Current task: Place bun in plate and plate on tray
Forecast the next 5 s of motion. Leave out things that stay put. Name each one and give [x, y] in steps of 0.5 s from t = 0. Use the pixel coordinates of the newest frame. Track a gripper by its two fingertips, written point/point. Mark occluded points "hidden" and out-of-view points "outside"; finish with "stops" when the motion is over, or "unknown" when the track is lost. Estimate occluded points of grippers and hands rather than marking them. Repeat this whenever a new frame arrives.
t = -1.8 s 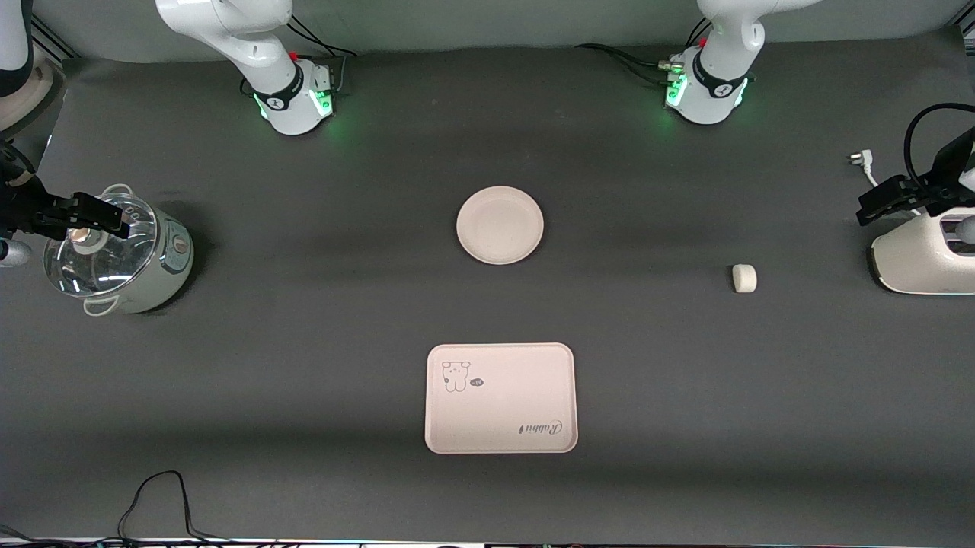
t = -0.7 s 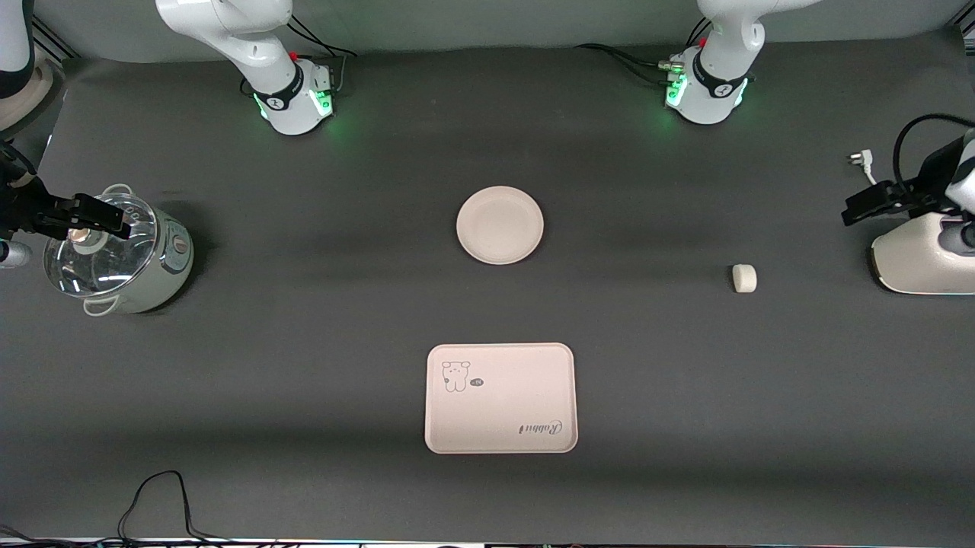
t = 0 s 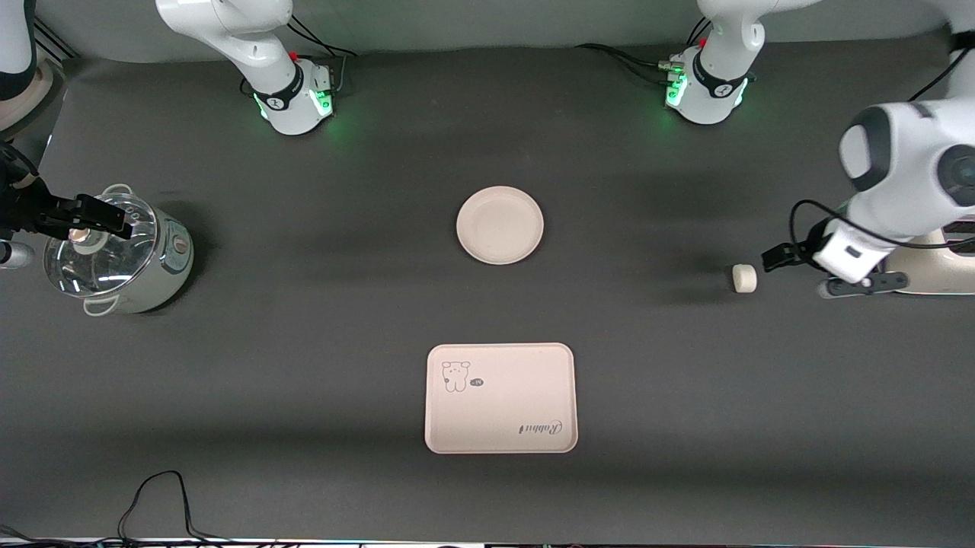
small white bun: [743, 279] [743, 279] [743, 279] [747, 280] [743, 250] hidden hidden hidden hidden hidden hidden
robot's left gripper: [767, 268]/[813, 262] [730, 277]/[769, 274] [728, 280]/[754, 279] [739, 281]/[747, 281] [740, 254]/[749, 253] [660, 171]/[672, 168] [530, 148]/[541, 145] [499, 193]/[508, 191] [501, 210]/[511, 207] [492, 214]/[521, 205] [495, 229]/[532, 215]

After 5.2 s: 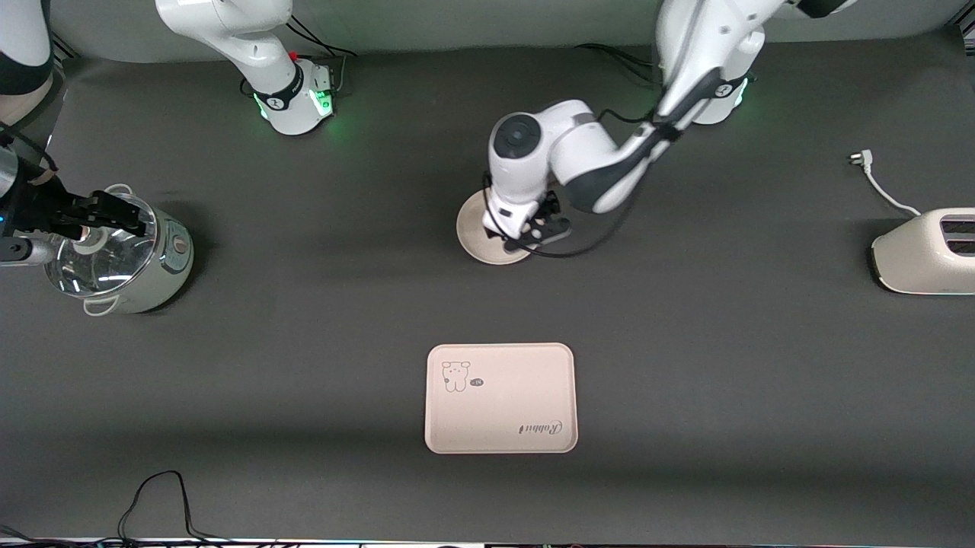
robot's left gripper: [503, 236]/[542, 221] [621, 281]/[666, 259] [723, 294]/[770, 269] [843, 289]/[896, 270] [877, 260]/[938, 243] [859, 233]/[920, 221] [855, 223]/[915, 211] [853, 225]/[914, 213] stops
robot's right gripper: [84, 234]/[142, 231] [138, 221]/[198, 211] [268, 177]/[326, 167] [386, 106]/[442, 98] [399, 120]/[451, 111] [409, 164]/[453, 157] [426, 185]/[465, 181] [437, 211]/[474, 209] [437, 226]/[472, 226] [445, 228]/[470, 228] [456, 230]/[462, 230]

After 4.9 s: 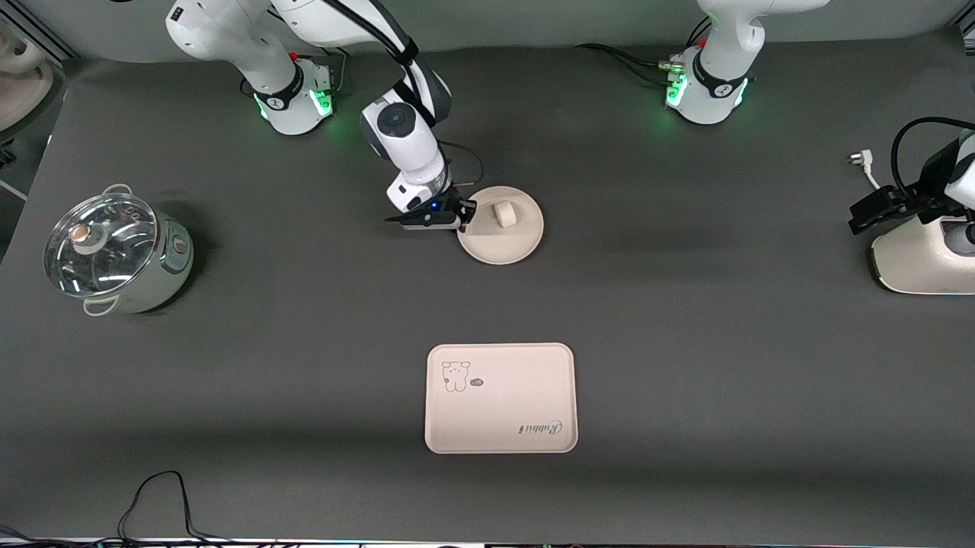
small white bun: [504, 215] [509, 217] [514, 219] [509, 197] [515, 213] [523, 309] [528, 366] [525, 385] stops
round cream plate: [500, 225] [502, 230] [507, 231] [503, 210] [507, 228] [514, 325] [518, 383] [514, 401] stops
robot's right gripper: [454, 230]/[464, 230] [461, 230]/[463, 230] [464, 230]/[466, 230] [455, 209]/[457, 208] [455, 226]/[457, 226] [459, 325]/[461, 325] [469, 383]/[471, 383] [466, 393]/[468, 394] [463, 392]/[465, 392] [455, 392]/[477, 398] [421, 360]/[463, 369]

